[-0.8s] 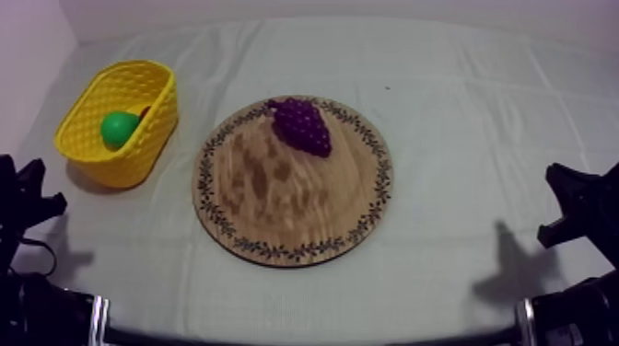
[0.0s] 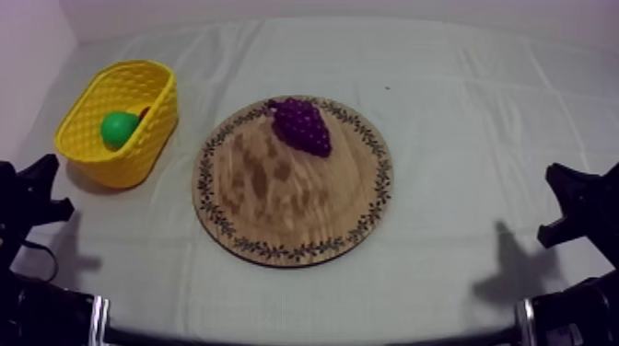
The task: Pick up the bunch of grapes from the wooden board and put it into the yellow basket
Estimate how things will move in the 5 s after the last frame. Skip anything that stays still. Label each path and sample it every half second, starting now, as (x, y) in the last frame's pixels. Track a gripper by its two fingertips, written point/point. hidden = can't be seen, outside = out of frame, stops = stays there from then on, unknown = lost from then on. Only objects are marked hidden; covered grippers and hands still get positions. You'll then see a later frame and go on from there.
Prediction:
robot's left gripper: (59, 163)/(59, 163) (52, 124)/(52, 124) (80, 14)/(80, 14) outside (264, 27)/(264, 27) (276, 56)/(302, 57) (257, 69)/(305, 67) (254, 90)/(306, 81) (250, 117)/(316, 106) (265, 131)/(325, 122) (272, 135)/(331, 132)

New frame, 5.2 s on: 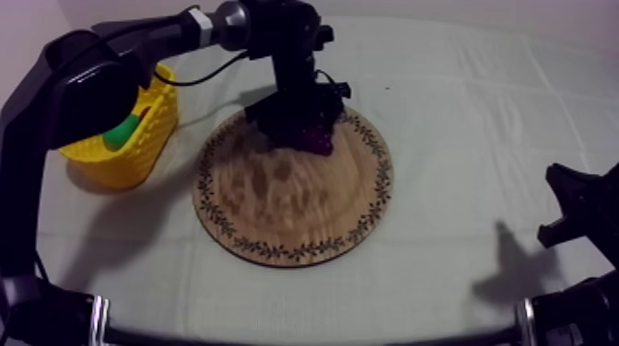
purple bunch of grapes: (303, 127) (296, 129) (236, 111) (125, 69) (105, 70) (102, 98) (118, 112) (134, 127) stops
robot's left gripper: (275, 135)/(328, 133) (278, 129)/(319, 128) (231, 109)/(276, 112) (121, 68)/(163, 69) (99, 65)/(136, 71) (94, 94)/(129, 100) (85, 96)/(132, 104) (71, 79)/(122, 86) (55, 49)/(75, 46) (15, 72)/(15, 71) (36, 152)/(36, 152)

